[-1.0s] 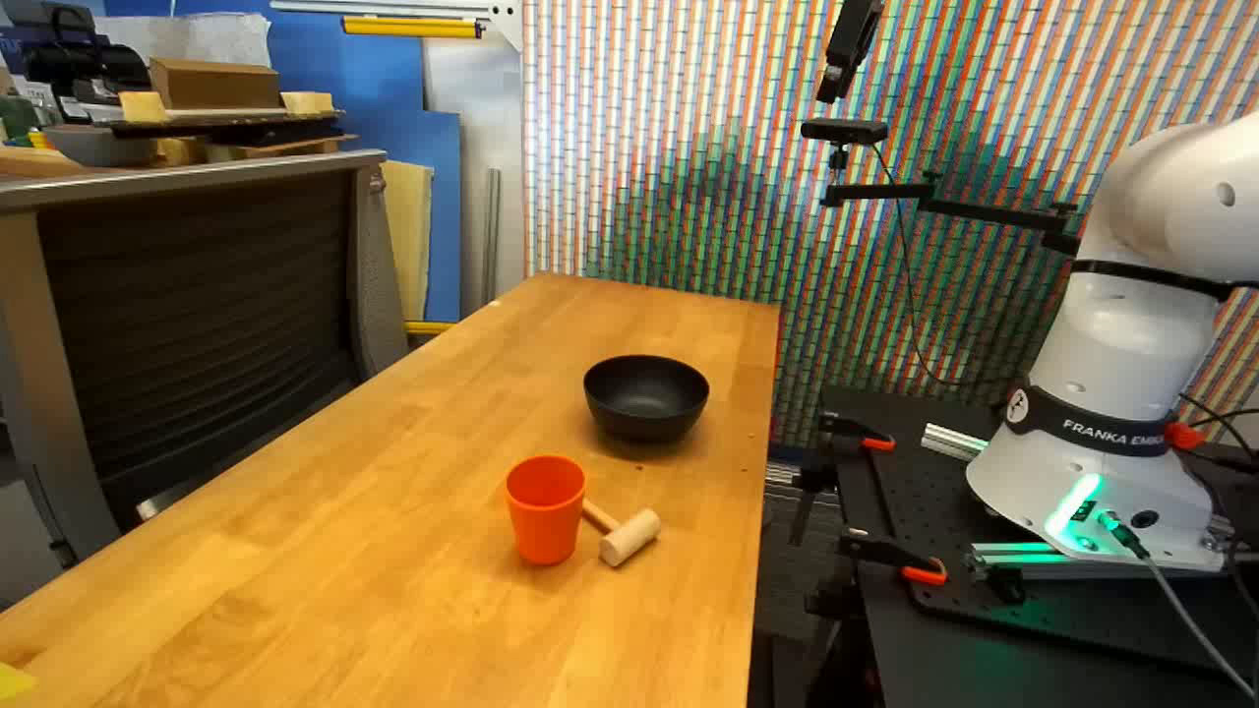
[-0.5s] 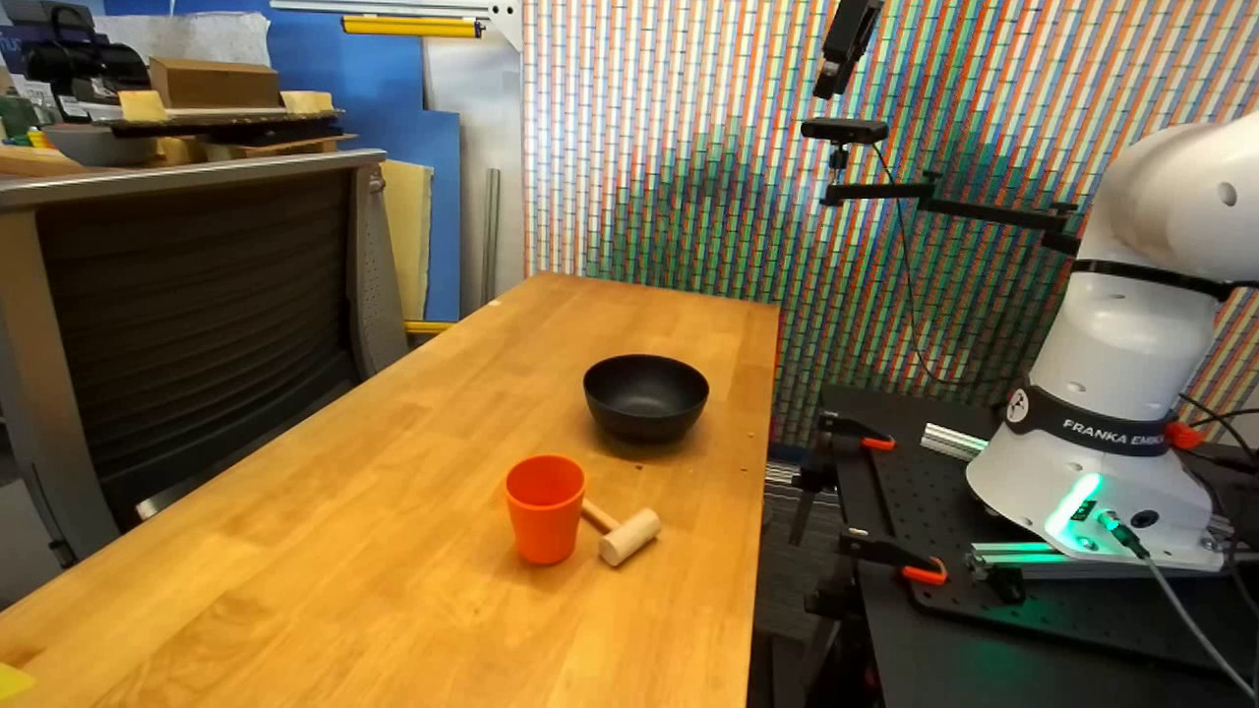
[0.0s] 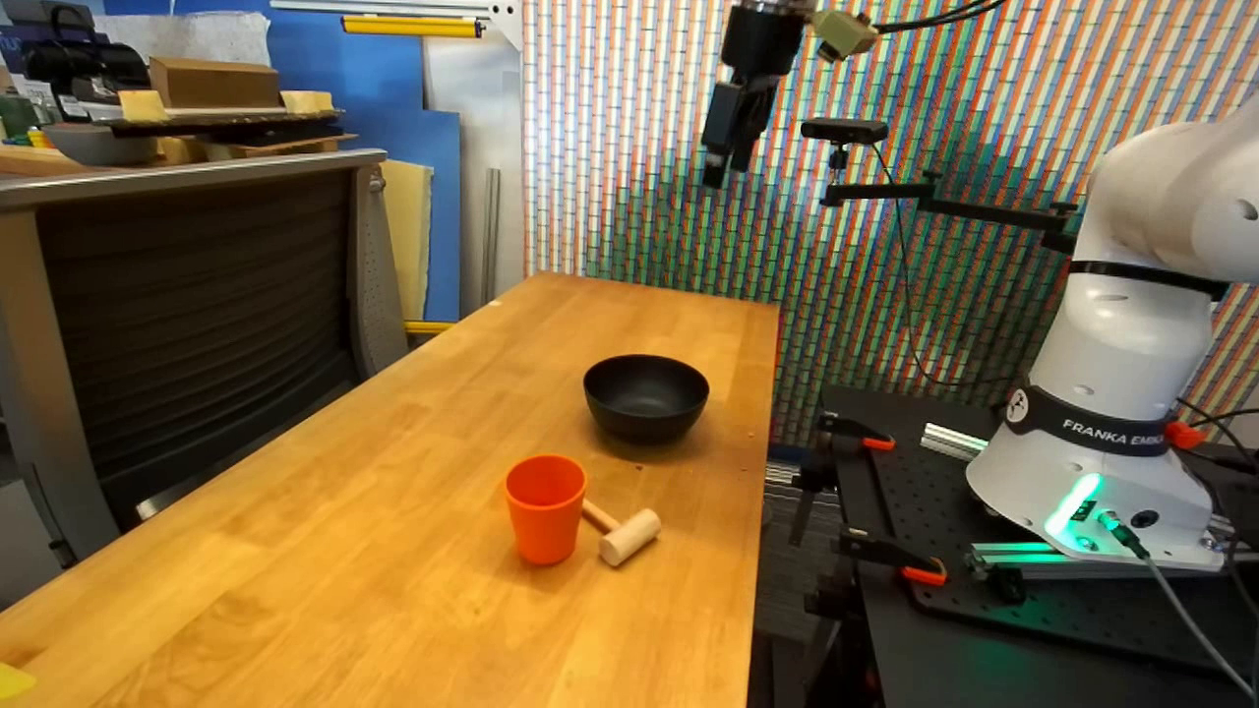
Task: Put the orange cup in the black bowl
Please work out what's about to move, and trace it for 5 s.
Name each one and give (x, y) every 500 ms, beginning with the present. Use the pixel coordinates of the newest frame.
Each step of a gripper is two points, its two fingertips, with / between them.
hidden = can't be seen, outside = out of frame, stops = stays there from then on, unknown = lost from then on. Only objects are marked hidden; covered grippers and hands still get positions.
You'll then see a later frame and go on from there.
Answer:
orange cup: (545, 509) (545, 509) (545, 509) (545, 509) (549, 506) (568, 473) (603, 388) (637, 303) (647, 330) (656, 365) (663, 395)
gripper: (735, 171)/(710, 188) (649, 286)/(609, 313) (596, 379)/(551, 418) (570, 412)/(519, 457) (590, 442)/(557, 475) (588, 493)/(582, 499) (594, 393)/(592, 396) (654, 284)/(651, 286) (681, 346)/(679, 347) (685, 389)/(679, 393) (658, 332)/(638, 349)

